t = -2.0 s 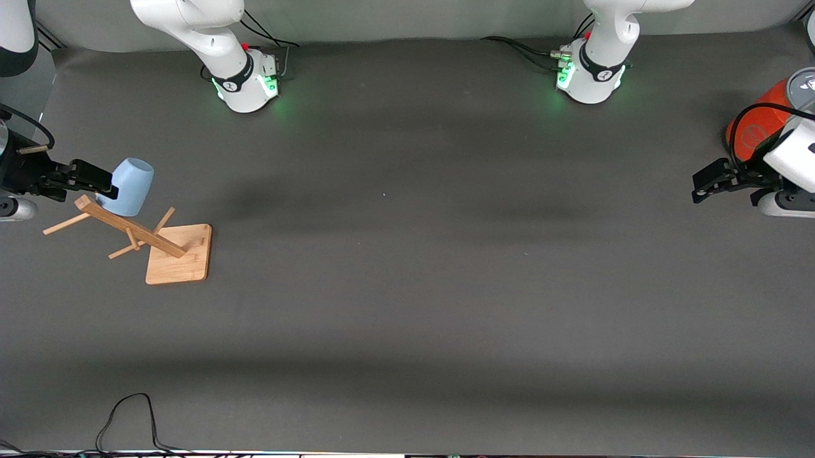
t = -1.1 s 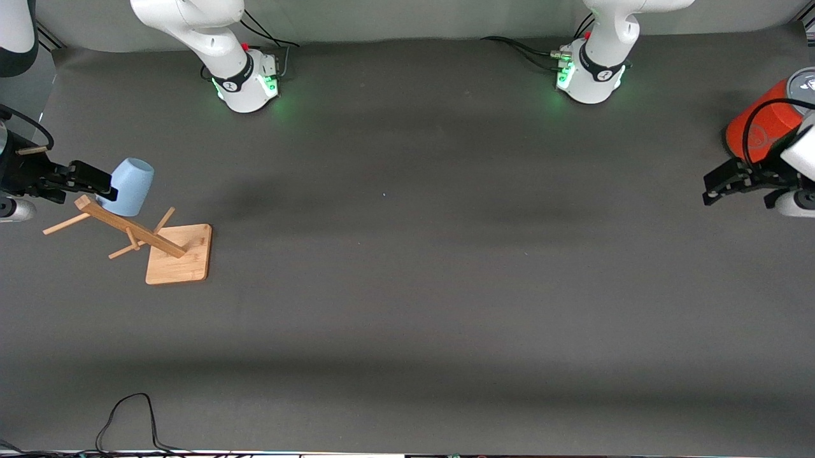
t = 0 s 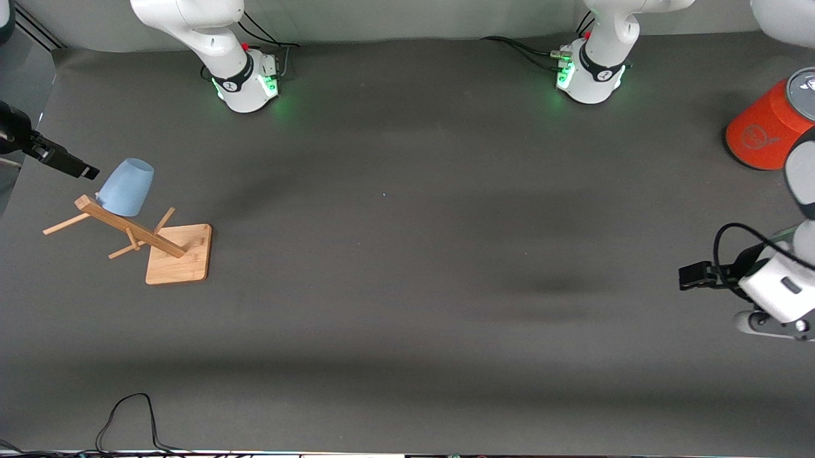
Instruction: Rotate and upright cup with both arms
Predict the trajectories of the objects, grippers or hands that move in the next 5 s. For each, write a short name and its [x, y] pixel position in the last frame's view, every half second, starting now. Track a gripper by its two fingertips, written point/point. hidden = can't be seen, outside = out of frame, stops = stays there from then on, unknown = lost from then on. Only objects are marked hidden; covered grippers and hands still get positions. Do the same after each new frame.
light blue cup: [127, 187] [127, 187] [128, 188] [130, 189] [128, 188] [130, 169] [181, 147] [259, 136] [323, 159] [387, 182] [434, 201]
robot's left gripper: [683, 286]/[736, 291] [659, 291]/[711, 298] [665, 291]/[717, 299] stops
robot's right gripper: [63, 154]/[95, 175] [94, 170]/[121, 193] [117, 181]/[142, 203] [118, 182]/[142, 203] [120, 183]/[140, 201] [117, 163]/[137, 182] [160, 136]/[180, 158] [261, 123]/[276, 150] [370, 148]/[380, 178] [419, 169]/[424, 197] [430, 188]/[431, 214]

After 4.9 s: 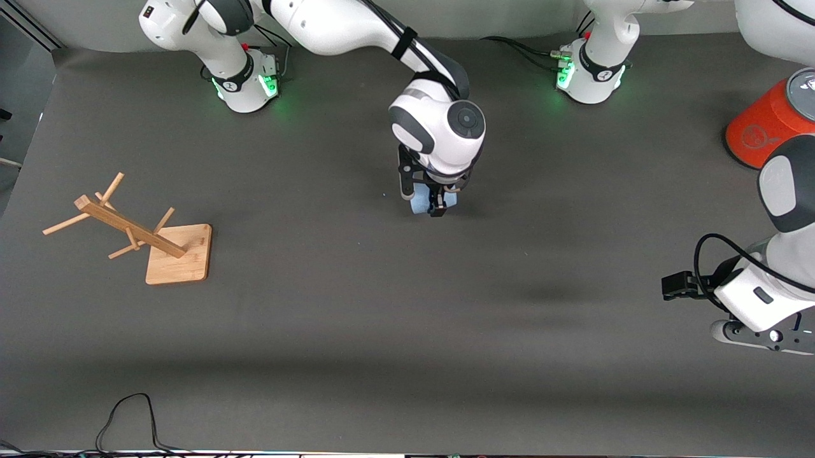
robot's left gripper: [667, 296]/[720, 303] [667, 296]/[719, 303] [667, 296]/[719, 303] [667, 296]/[719, 303] [666, 295]/[719, 303] [662, 294]/[714, 302] [616, 290]/[668, 295] [539, 272]/[589, 269] [453, 243]/[492, 239] [421, 221]/[455, 217] [414, 214]/[444, 209]
robot's right gripper: [428, 185]/[431, 211] [433, 195]/[433, 220] [435, 194]/[436, 223] [438, 193]/[439, 223] [420, 165]/[424, 200] [324, 163]/[343, 202] [181, 173]/[216, 206] [99, 183]/[138, 203] [73, 200]/[118, 204] [69, 210]/[115, 208] [70, 211]/[117, 209]

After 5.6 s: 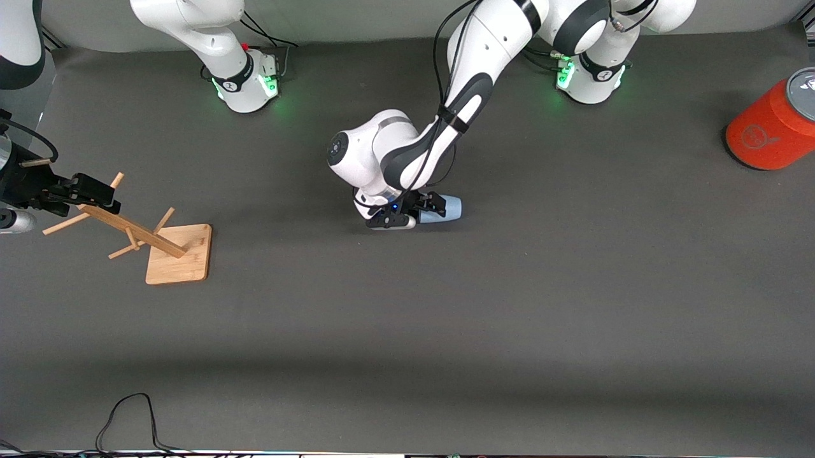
light blue cup: [439, 209] [443, 208] [452, 209] hidden hidden [458, 262] [448, 244] [439, 232] [435, 228] [435, 232] [425, 226]
robot's left gripper: [417, 215]/[443, 214] [439, 217]/[446, 217] [450, 214]/[453, 214] [504, 242]/[507, 242] [490, 254]/[494, 254] [473, 271]/[477, 271] [461, 245]/[464, 245] [451, 231]/[454, 230] [444, 229]/[449, 228] [432, 230]/[462, 224] [422, 219]/[456, 212]

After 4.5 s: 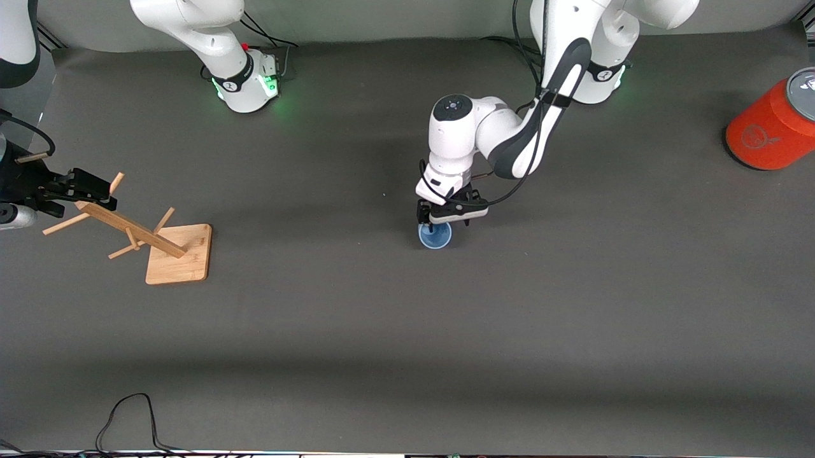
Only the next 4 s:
light blue cup: [436, 233] [424, 225] [422, 222] [427, 225] [431, 229] [423, 226] stops
robot's left gripper: [431, 229]/[463, 224] [421, 217]/[455, 211] [422, 211]/[456, 205] [428, 217]/[462, 210] [433, 222]/[467, 214] [428, 222]/[462, 214] [446, 230]/[485, 219] [553, 254]/[603, 249] [661, 267]/[715, 268]

